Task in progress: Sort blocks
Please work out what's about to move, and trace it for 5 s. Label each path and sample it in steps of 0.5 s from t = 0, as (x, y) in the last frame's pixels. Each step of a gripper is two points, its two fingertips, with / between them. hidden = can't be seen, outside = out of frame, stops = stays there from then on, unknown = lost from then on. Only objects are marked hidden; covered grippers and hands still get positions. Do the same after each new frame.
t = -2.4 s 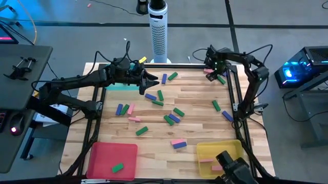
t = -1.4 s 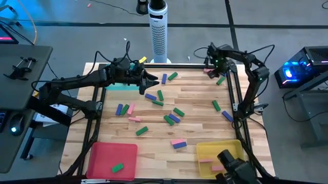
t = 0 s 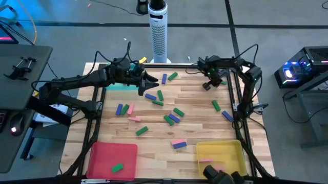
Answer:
green block: (222, 82) (221, 82) (219, 83) (217, 84) (216, 84) (216, 83) (216, 82) (213, 81) (213, 82) (211, 86) (210, 89)
robot's right gripper: (217, 87)/(217, 87) (220, 81)/(220, 81) (219, 81)/(219, 81) (205, 87)/(205, 87) (211, 83)/(213, 79) (213, 87)/(215, 82) (213, 81)/(213, 81) (209, 75)/(209, 75) (210, 85)/(215, 80) (209, 86)/(213, 80) (210, 84)/(212, 81)

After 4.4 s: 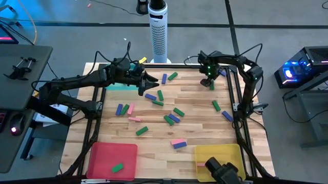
green block: (212, 85) (210, 89) (211, 89) (210, 89) (210, 89) (210, 89) (210, 89) hidden hidden (181, 82) (172, 77)
robot's left gripper: (158, 81)/(159, 85) (158, 81)/(159, 85) (158, 81)/(159, 85) (158, 81)/(159, 85) (158, 81)/(159, 85) (158, 81)/(159, 84) (158, 80)/(159, 85) (158, 80)/(159, 85) (158, 81)/(159, 85) (160, 79)/(161, 84) (165, 76)/(163, 82)
robot's right gripper: (209, 86)/(214, 80) (211, 85)/(213, 82) (213, 89)/(212, 82) (212, 89)/(209, 82) (212, 89)/(209, 83) (204, 90)/(211, 87) (204, 92)/(211, 94) (207, 91)/(211, 92) (208, 93)/(210, 93) (181, 90)/(182, 89) (172, 82)/(173, 80)

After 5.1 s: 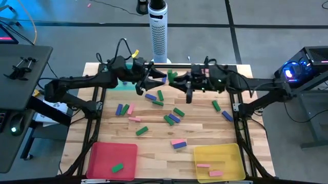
green block: (170, 76) (165, 80) (157, 87) (142, 104) hidden (114, 163) stops
robot's left gripper: (167, 76)/(164, 83) (167, 79)/(163, 86) (163, 86)/(162, 88) (141, 114)/(141, 117) (119, 151)/(120, 153) (113, 159)/(116, 163) (150, 141)/(150, 147) (184, 141)/(184, 148) (189, 138)/(190, 145) (190, 130)/(192, 136) (191, 124)/(194, 129)
robot's right gripper: (170, 83)/(170, 81) (162, 88)/(163, 85) (163, 88)/(164, 84) (168, 87)/(170, 81) (180, 107)/(181, 100) (201, 115)/(202, 107) (204, 112)/(207, 104) (198, 117)/(202, 111) (217, 115)/(222, 111) (223, 110)/(227, 106) (221, 115)/(226, 109)

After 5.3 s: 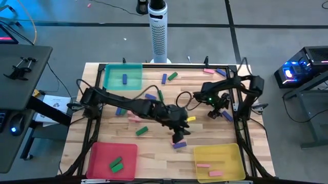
blue block: (228, 116) (227, 119) (218, 121) (196, 107) (191, 107) (186, 108) (184, 108) (181, 111) (177, 117) (152, 91) hidden
robot's left gripper: (188, 127)/(190, 133) (169, 112)/(170, 119) (165, 112)/(166, 118) (174, 114)/(176, 120) (186, 104)/(185, 111) (186, 104)/(185, 113) (185, 107)/(184, 115) (184, 112)/(184, 115) (176, 118)/(176, 120) (150, 92)/(151, 93) (127, 77)/(129, 78)
robot's right gripper: (223, 116)/(228, 110) (227, 122)/(230, 119) (218, 122)/(219, 121) (194, 108)/(194, 106) (191, 100)/(191, 97) (183, 108)/(183, 106) (181, 112)/(181, 109) (181, 113)/(182, 109) (189, 98)/(191, 91) (193, 97)/(195, 90) (184, 100)/(188, 93)

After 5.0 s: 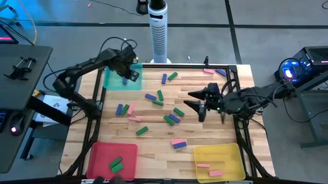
green block: (142, 131) (142, 131) (142, 131) (142, 131) (142, 131) hidden hidden hidden hidden hidden (112, 169)
robot's left gripper: (127, 77)/(129, 78) (125, 77)/(128, 80) (128, 75)/(132, 78) (131, 95)/(134, 100) (138, 121)/(141, 126) (141, 126)/(144, 131) (142, 128)/(143, 130) (136, 141)/(136, 143) (113, 165)/(114, 168) (115, 154)/(117, 160) (131, 109)/(134, 114)
robot's right gripper: (184, 100)/(188, 93) (174, 91)/(178, 86) (169, 93)/(173, 88) (171, 100)/(174, 92) (172, 100)/(174, 92) (172, 107)/(174, 100) (174, 116)/(176, 108) (174, 110)/(176, 102) (174, 106)/(176, 98) (174, 122)/(174, 114) (175, 146)/(173, 140)

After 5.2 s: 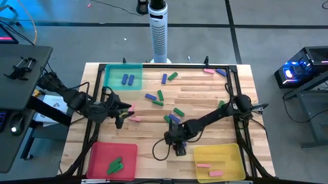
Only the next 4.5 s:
green block: hidden (125, 109) (125, 109) hidden hidden hidden hidden hidden hidden (145, 105)
pink block: (131, 108) (131, 108) (131, 108) (131, 108) (131, 108) (131, 108) hidden hidden hidden (144, 111)
robot's left gripper: (132, 106)/(134, 112) (133, 108)/(134, 115) (133, 108)/(134, 115) (133, 103)/(135, 110) (139, 96)/(141, 103) (144, 99)/(146, 105) (135, 113)/(139, 117) (113, 109)/(118, 113) (116, 108)/(121, 111) (125, 104)/(127, 104)
robot's right gripper: (173, 147)/(172, 140) (171, 141)/(172, 136) (172, 126)/(172, 124) (192, 160)/(192, 159) (208, 161)/(208, 158) (210, 154)/(211, 146) (196, 115)/(201, 108) (193, 112)/(198, 106) stops

